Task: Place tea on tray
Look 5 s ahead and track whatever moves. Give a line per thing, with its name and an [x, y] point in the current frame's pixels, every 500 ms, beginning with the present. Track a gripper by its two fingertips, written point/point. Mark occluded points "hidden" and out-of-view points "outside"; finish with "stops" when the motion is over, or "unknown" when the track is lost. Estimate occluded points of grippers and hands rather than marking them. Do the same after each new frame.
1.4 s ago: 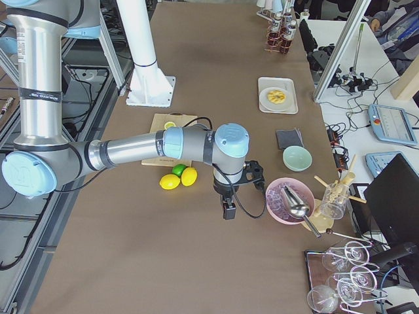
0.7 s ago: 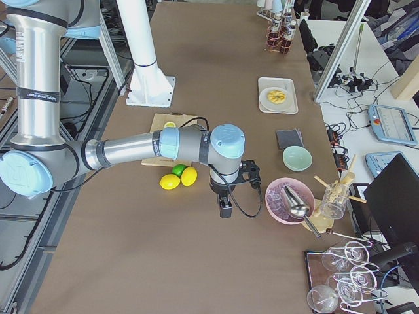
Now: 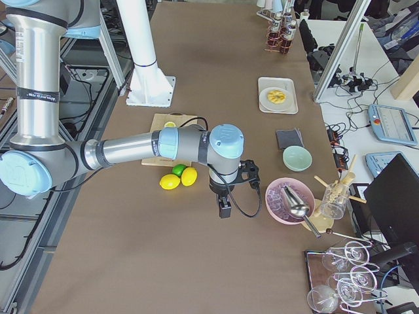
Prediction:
robot's left gripper: outside outside outside outside outside [261, 1]/[258, 7] [270, 8]/[268, 14] [276, 9]/[274, 16] [278, 10]/[277, 17] [277, 13]/[277, 19] [277, 14]/[277, 19]

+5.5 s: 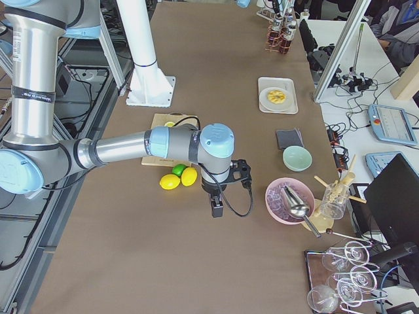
tea bottle with white cap: [275, 31] [278, 23] [274, 20] [268, 17] [262, 19] [250, 43] [243, 61] [239, 74] [237, 80] stops
robot's left gripper: [279, 15]/[279, 18] [284, 7]/[285, 9] outside outside outside/[269, 3] [257, 27]/[256, 30] [243, 49]/[242, 52] [242, 61]/[241, 64] [240, 66]/[239, 69] [240, 62]/[238, 69] [241, 51]/[237, 60]
robot's right gripper: [211, 191]/[215, 214] [211, 190]/[216, 214] [212, 190]/[217, 213] [213, 189]/[218, 212] [213, 189]/[218, 212] [214, 188]/[219, 211] [215, 189]/[221, 212] [215, 190]/[221, 213] [215, 190]/[220, 213] [215, 188]/[221, 211] [226, 165]/[232, 187]

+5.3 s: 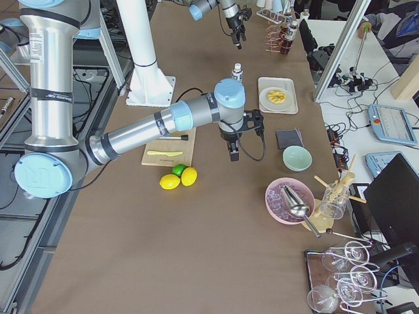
tea bottle with white cap: [236, 81] [236, 81] [236, 81] [236, 81] [236, 81] [236, 81] [239, 80] [247, 75] [255, 70] [265, 64] [274, 61]
robot's left gripper: [244, 43]/[239, 50] [251, 25]/[245, 32] [252, 9]/[247, 15] [253, 7]/[247, 14] [253, 7]/[247, 14] [253, 7]/[247, 14] [253, 7]/[248, 14] [254, 5]/[249, 11] [254, 3]/[249, 10] outside/[249, 3] outside
robot's right gripper: [230, 140]/[234, 160] [234, 99]/[232, 116] [229, 72]/[226, 86] [228, 56]/[227, 68] [234, 56]/[237, 65] [239, 61]/[242, 68] [239, 64]/[240, 71] [238, 66]/[239, 70] [248, 62]/[248, 66] [270, 47]/[271, 51] [280, 45]/[281, 49]

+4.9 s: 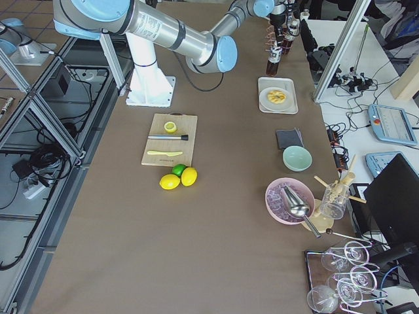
tea bottle with white cap: [274, 60] [275, 63] [276, 67] [277, 71] stops
robot's left gripper: outside outside outside outside outside outside outside outside outside [234, 2]/[232, 6] outside/[230, 1]
robot's right gripper: [278, 43]/[279, 47] [283, 52]/[283, 55] [283, 56]/[284, 59] [281, 56]/[281, 60] [281, 51]/[282, 58] [279, 45]/[281, 56] [263, 62]/[266, 74] [253, 114]/[258, 128] [237, 165]/[243, 183] [230, 194]/[236, 217] [234, 191]/[240, 214]

